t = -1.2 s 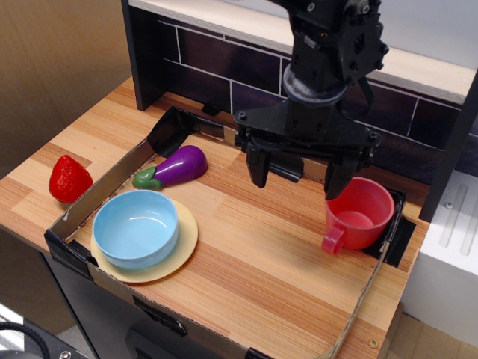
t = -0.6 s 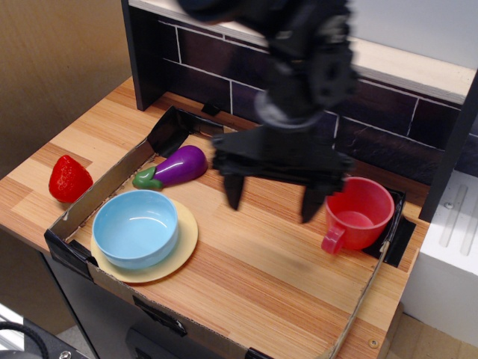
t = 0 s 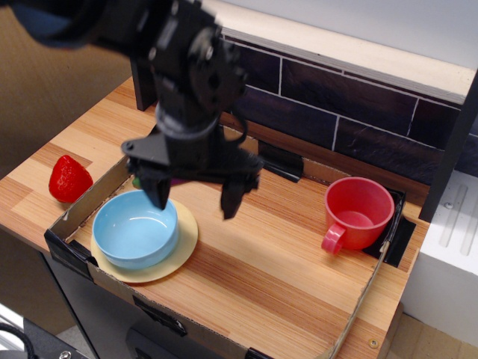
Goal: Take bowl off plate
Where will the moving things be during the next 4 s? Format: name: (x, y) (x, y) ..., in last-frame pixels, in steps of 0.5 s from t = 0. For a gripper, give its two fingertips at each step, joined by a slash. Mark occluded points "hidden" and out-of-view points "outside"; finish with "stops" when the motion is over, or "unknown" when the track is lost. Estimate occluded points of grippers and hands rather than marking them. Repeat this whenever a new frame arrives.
light blue bowl: (136, 230) (136, 230) (132, 228) (160, 209) (197, 193) (243, 186) (257, 191) (264, 192) (264, 192)
black robot gripper: (161, 209)/(228, 218) (143, 228)/(207, 241) (156, 239)/(196, 248) (190, 217)/(214, 223) (230, 201)/(244, 205) (273, 196)/(288, 199) (282, 195)/(305, 199) (275, 180)/(323, 184) (260, 156)/(328, 159)

